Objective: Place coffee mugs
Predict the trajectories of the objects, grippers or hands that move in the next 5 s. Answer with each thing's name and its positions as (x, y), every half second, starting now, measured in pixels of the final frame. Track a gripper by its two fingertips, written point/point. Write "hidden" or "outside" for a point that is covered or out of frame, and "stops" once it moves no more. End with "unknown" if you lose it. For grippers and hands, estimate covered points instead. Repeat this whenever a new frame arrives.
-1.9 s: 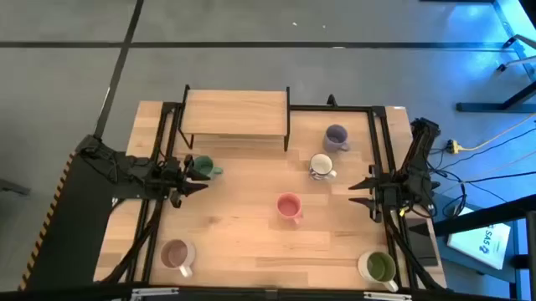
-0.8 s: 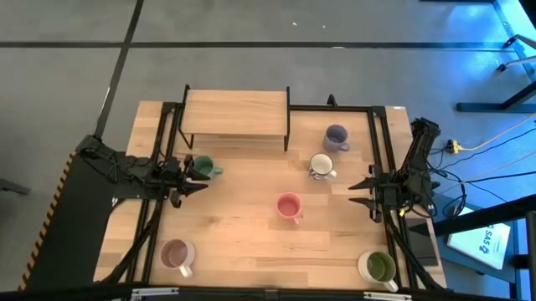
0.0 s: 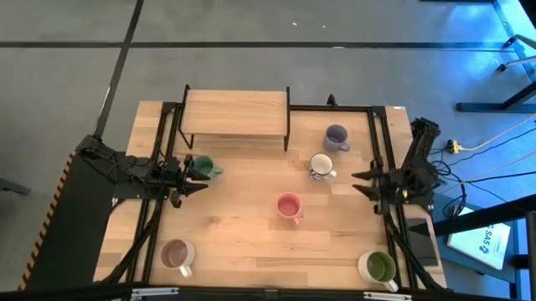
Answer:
teal green mug: (205, 169) (205, 169) (205, 169) (205, 169) (205, 169) (205, 169) (205, 169) hidden hidden hidden (244, 133)
robot's left gripper: (211, 180)/(209, 186) (208, 175)/(206, 181) (201, 165)/(197, 170) (199, 157)/(195, 166) (203, 180)/(203, 190) (204, 175)/(204, 186) (203, 172)/(203, 183) (204, 174)/(204, 182) (204, 178)/(204, 178) (225, 171)/(226, 172) (247, 133)/(248, 134)
robot's right gripper: (353, 185)/(353, 176) (355, 176)/(355, 168) (354, 173)/(355, 166) (354, 173)/(355, 166) (353, 175)/(354, 167) (352, 177)/(354, 165) stops

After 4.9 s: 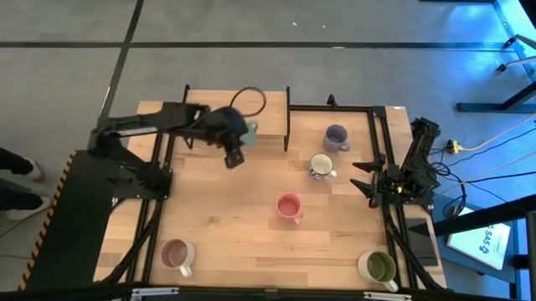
teal green mug: (244, 133) hidden hidden hidden hidden (264, 100) (264, 100) (266, 98) stops
robot's left gripper: (244, 141)/(244, 142) (260, 110)/(261, 111) (261, 109)/(262, 110) (263, 104)/(264, 109) (274, 96)/(275, 101) (252, 86)/(253, 87) (245, 113)/(245, 113) (255, 102)/(255, 102) (261, 104)/(261, 104) (274, 136)/(274, 141) (264, 129)/(266, 136)
robot's right gripper: (351, 180)/(353, 165) (351, 180)/(353, 165) (350, 180)/(353, 165) (350, 180)/(353, 165) (350, 180)/(353, 165) (350, 181)/(353, 166) (350, 181)/(353, 165) (350, 181)/(353, 165) (350, 181)/(353, 165) (354, 176)/(357, 160) (356, 171)/(366, 153)

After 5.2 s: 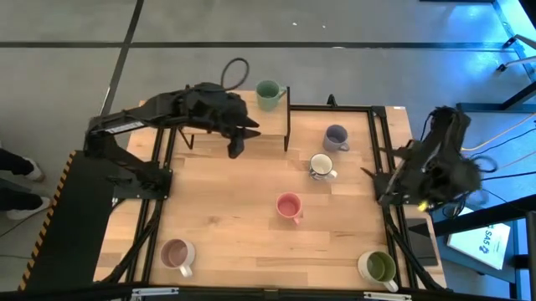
robot's left gripper: (259, 127)/(260, 134) (244, 124)/(244, 132) (243, 129)/(243, 137) stops
robot's right gripper: (362, 168)/(373, 148) (379, 137)/(392, 119) (344, 204)/(338, 185) (332, 175)/(326, 160) (334, 183)/(329, 168) (332, 184)/(325, 171) (325, 178)/(324, 163) (329, 184)/(334, 170) (327, 183)/(332, 170) (328, 179)/(330, 173) (329, 178)/(330, 176)

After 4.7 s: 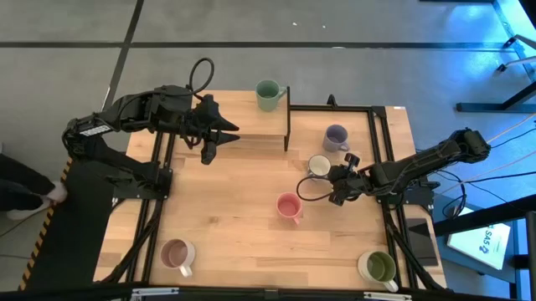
blue and white patterned mug: (319, 168) (314, 159) (308, 151) (302, 142) (302, 144) (301, 146) (301, 147) (297, 152) (295, 153) (292, 158) (293, 157)
robot's left gripper: (239, 130)/(240, 137) (239, 130)/(240, 138) (242, 132)/(243, 140) (259, 152)/(256, 166) (264, 139)/(265, 157) (274, 132)/(278, 150) (278, 136)/(284, 156) (280, 135)/(274, 162) (285, 139)/(280, 163) (285, 149)/(280, 172) (289, 146)/(285, 168)
robot's right gripper: (328, 178)/(330, 173) (328, 178)/(329, 177) (323, 171)/(323, 169) (318, 146)/(319, 144) (318, 148)/(319, 146) (318, 149)/(318, 147) (317, 150)/(318, 148) (312, 153)/(312, 151) (311, 153)/(311, 151) (305, 154)/(306, 152) (306, 153)/(306, 150)

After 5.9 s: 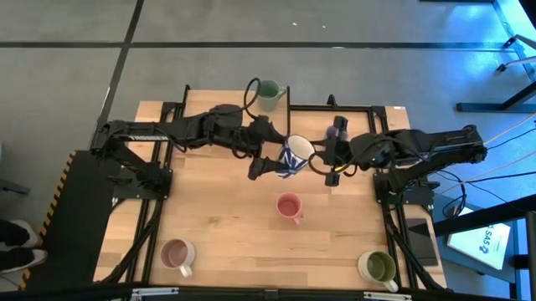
blue and white patterned mug: (296, 156) (296, 156) (299, 161) (301, 160) (300, 154) (297, 153) (292, 156) (282, 160) (274, 165) (272, 169) (274, 171)
robot's left gripper: (291, 142)/(290, 165) (292, 142)/(291, 165) (299, 150)/(298, 171) (300, 144)/(300, 166) (298, 141)/(300, 163) (278, 123)/(281, 145) (239, 98)/(248, 119) (233, 95)/(242, 114) (237, 99)/(248, 117) (245, 105)/(256, 123) (248, 109)/(258, 128)
robot's right gripper: (306, 151)/(306, 149) (305, 150)/(306, 148) (305, 146)/(305, 145) (306, 144)/(306, 144) (310, 137)/(310, 136) (309, 126)/(309, 126) (307, 131)/(307, 131) (291, 145)/(291, 145) (280, 147)/(280, 147) (279, 152)/(279, 151) (283, 156)/(283, 154)

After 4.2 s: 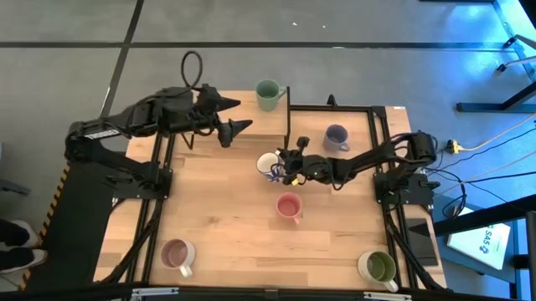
blue and white patterned mug: (271, 167) (273, 169) (275, 172) (276, 174) (275, 175) (275, 175) (275, 175) hidden hidden hidden (270, 127)
robot's left gripper: (242, 102)/(253, 121) (246, 106)/(257, 125) (248, 112)/(258, 131) (255, 136)/(259, 158) (267, 155)/(268, 178) (270, 174)/(263, 196) (273, 174)/(266, 193) (269, 174)/(266, 187) (267, 179)/(267, 181) (267, 178)/(267, 179) (270, 144)/(270, 145)
robot's right gripper: (278, 150)/(278, 150) (283, 153)/(283, 153) (280, 163)/(282, 157) (282, 172)/(283, 161) (288, 178)/(288, 163) (299, 177)/(298, 162) (313, 178)/(312, 164) (329, 178)/(331, 163) stops

